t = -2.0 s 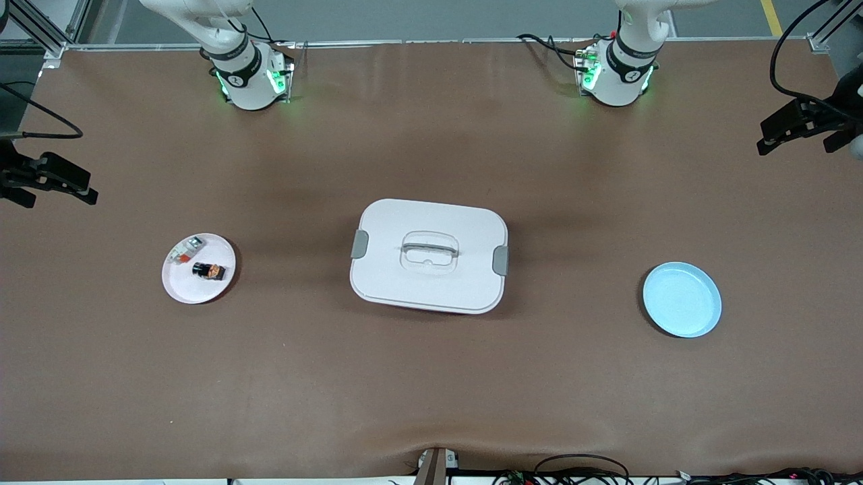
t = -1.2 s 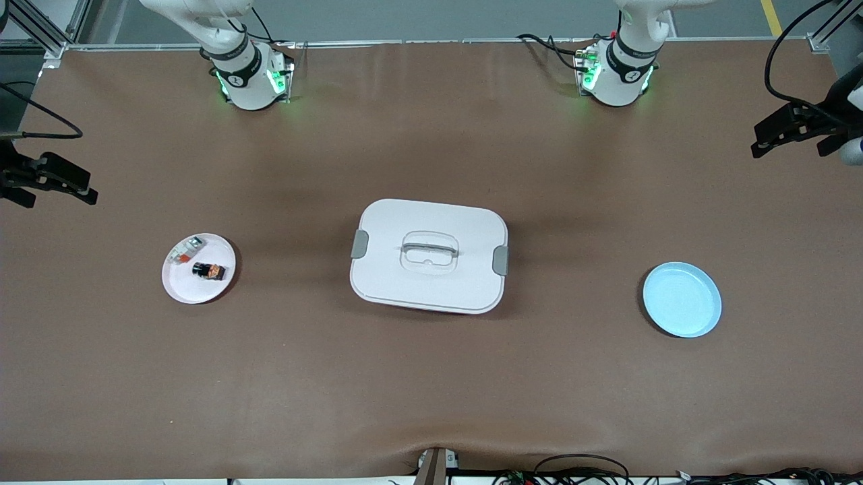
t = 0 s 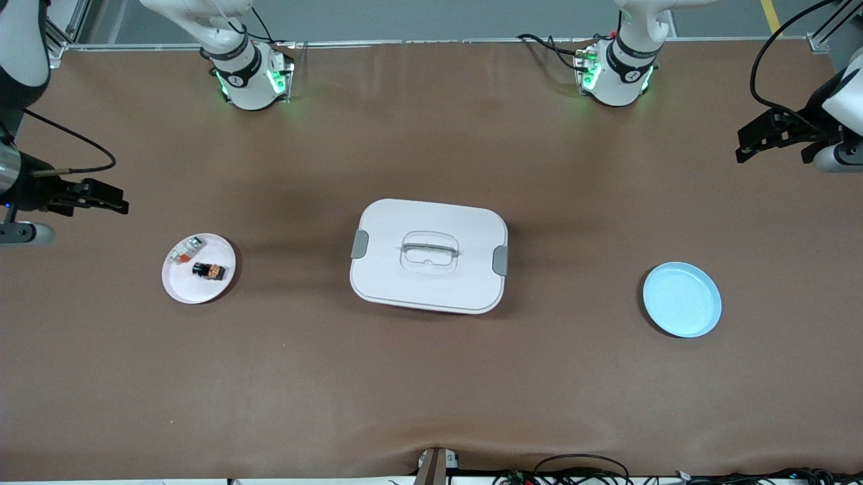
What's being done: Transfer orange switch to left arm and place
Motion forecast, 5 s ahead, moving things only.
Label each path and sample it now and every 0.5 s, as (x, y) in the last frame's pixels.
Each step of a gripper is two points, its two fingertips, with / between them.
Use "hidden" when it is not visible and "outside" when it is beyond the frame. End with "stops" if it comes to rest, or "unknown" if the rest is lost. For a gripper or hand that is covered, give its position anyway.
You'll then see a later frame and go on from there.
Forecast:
robot's left gripper: (740, 158)/(800, 158) (746, 159)/(806, 159) (744, 162)/(803, 163) (743, 166)/(802, 166) (741, 170)/(799, 171) (737, 179)/(794, 180) (738, 180)/(795, 181) (740, 182)/(798, 183) (740, 183)/(798, 184) (729, 184)/(787, 187) (726, 188)/(784, 190)
robot's right gripper: (76, 211)/(126, 209) (112, 225)/(157, 227) (139, 237)/(180, 238) (155, 256)/(193, 257) (170, 267)/(205, 272) (180, 272)/(214, 278) (181, 273)/(215, 279) (182, 273)/(216, 279) (186, 269)/(219, 274) (189, 266)/(222, 272) (195, 267)/(219, 272)

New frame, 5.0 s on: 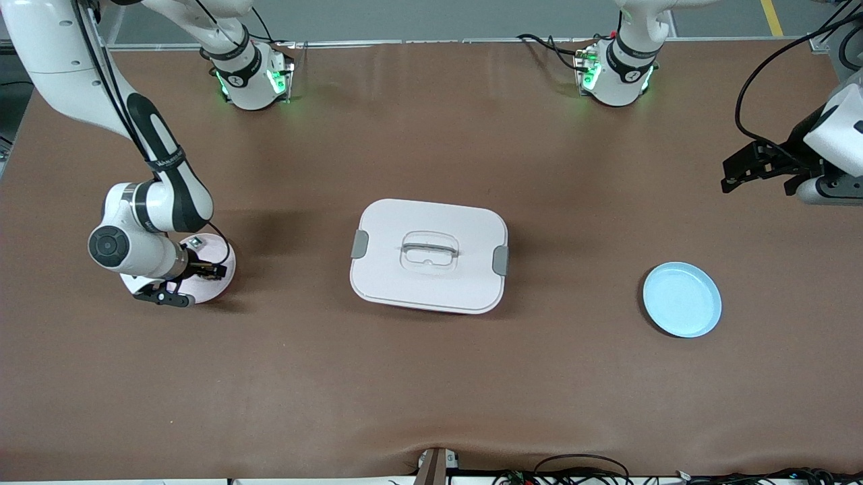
black and orange switch: (210, 271) (205, 269) (200, 251) (248, 224) (308, 196) (366, 172) (410, 167) (455, 162) (477, 161) (487, 160) (491, 157)
robot's left gripper: (726, 188)/(784, 190) (725, 188)/(783, 190) (729, 184)/(788, 186) (721, 179)/(775, 183) (697, 178)/(745, 184) (652, 162)/(693, 173) (587, 148)/(620, 163) (519, 147)/(549, 164) (495, 147)/(519, 160) (486, 139)/(509, 152) (473, 143)/(494, 156)
robot's right gripper: (195, 267)/(219, 272) (188, 268)/(214, 272) (178, 245)/(207, 251) (222, 211)/(253, 221) (293, 175)/(321, 192) (355, 149)/(379, 172) (414, 141)/(433, 168) (453, 141)/(468, 169) (473, 137)/(487, 166) (483, 140)/(495, 170) (487, 139)/(500, 169)

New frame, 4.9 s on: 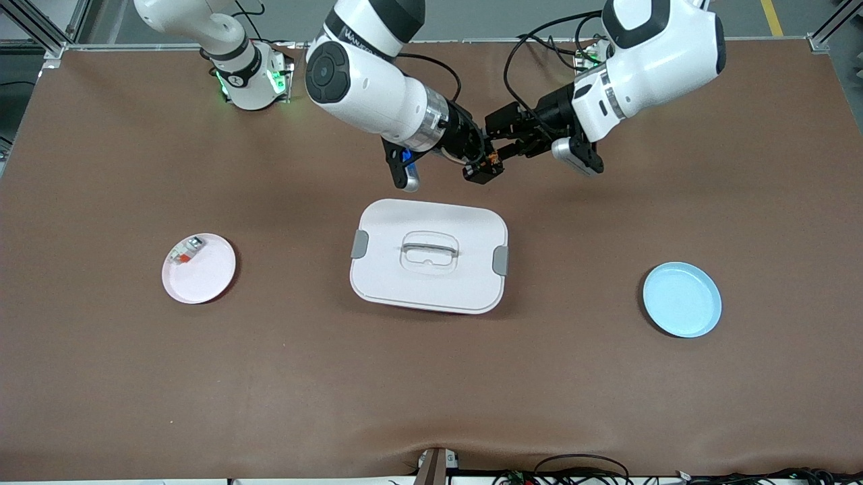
black and orange switch: (491, 158) (492, 155) (494, 155) (528, 176) (571, 198) (634, 219) (692, 240) (726, 248) (726, 257) (712, 270) (698, 284)
robot's left gripper: (473, 142)/(495, 155) (475, 150)/(488, 158) (476, 152)/(486, 157) (495, 163)/(507, 169) (550, 193)/(565, 199) (618, 217)/(634, 221) (678, 237)/(696, 241) (717, 240)/(732, 249) (715, 248)/(729, 259) (706, 265)/(719, 276) (697, 276)/(707, 288)
robot's right gripper: (486, 140)/(499, 170) (489, 138)/(502, 169) (490, 139)/(502, 169) (493, 140)/(507, 177) (474, 141)/(488, 184) (383, 145)/(412, 180) (315, 169)/(356, 188) (262, 185)/(308, 194) (232, 211)/(279, 213) (180, 230)/(226, 230) (148, 235)/(194, 236)

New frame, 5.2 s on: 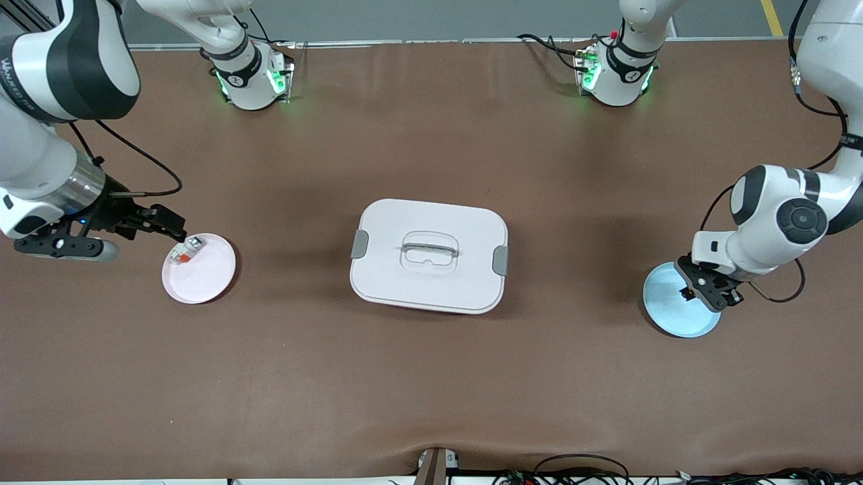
robot's left gripper: (690, 284)/(700, 296) (684, 289)/(692, 301) (679, 291)/(687, 304) (685, 290)/(711, 321) (695, 295)/(734, 320) (711, 293)/(761, 303) (737, 271)/(792, 268) (744, 245)/(804, 241) (761, 188)/(822, 180) (764, 153)/(824, 145) (760, 146)/(821, 143)
robot's right gripper: (135, 235)/(181, 238) (103, 237)/(150, 242) (75, 234)/(123, 240) (73, 227)/(123, 232) (81, 227)/(131, 231) (89, 224)/(139, 227) (88, 224)/(139, 226) (74, 224)/(126, 227) stops

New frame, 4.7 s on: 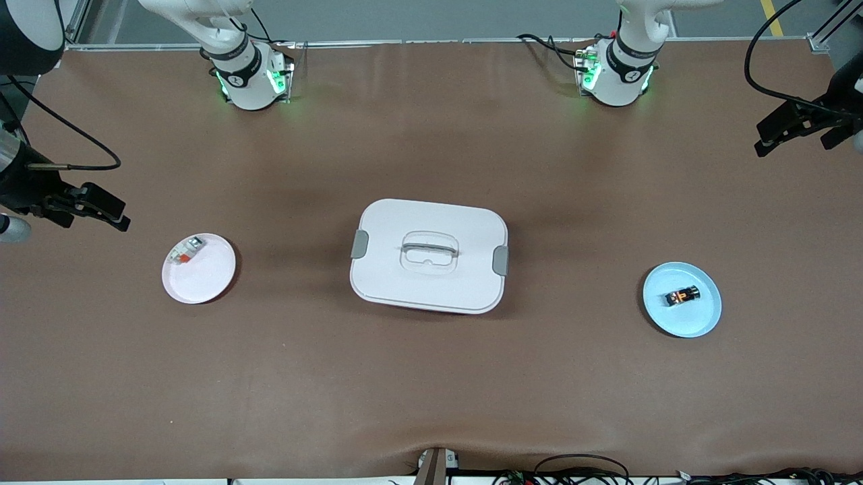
robot's left gripper: (760, 152)/(821, 145) (755, 137)/(814, 135) (727, 132)/(785, 133) (720, 137)/(777, 139) (721, 145)/(778, 146) (728, 148)/(786, 148) (733, 145)/(793, 145) stops
robot's right gripper: (73, 223)/(126, 226) (73, 223)/(126, 226) (73, 223)/(125, 226) (73, 223)/(125, 226) (76, 214)/(127, 218) (71, 205)/(122, 210) (70, 205)/(121, 210) (70, 205)/(121, 210) (71, 205)/(122, 210) (69, 197)/(121, 202) (66, 174)/(118, 179)

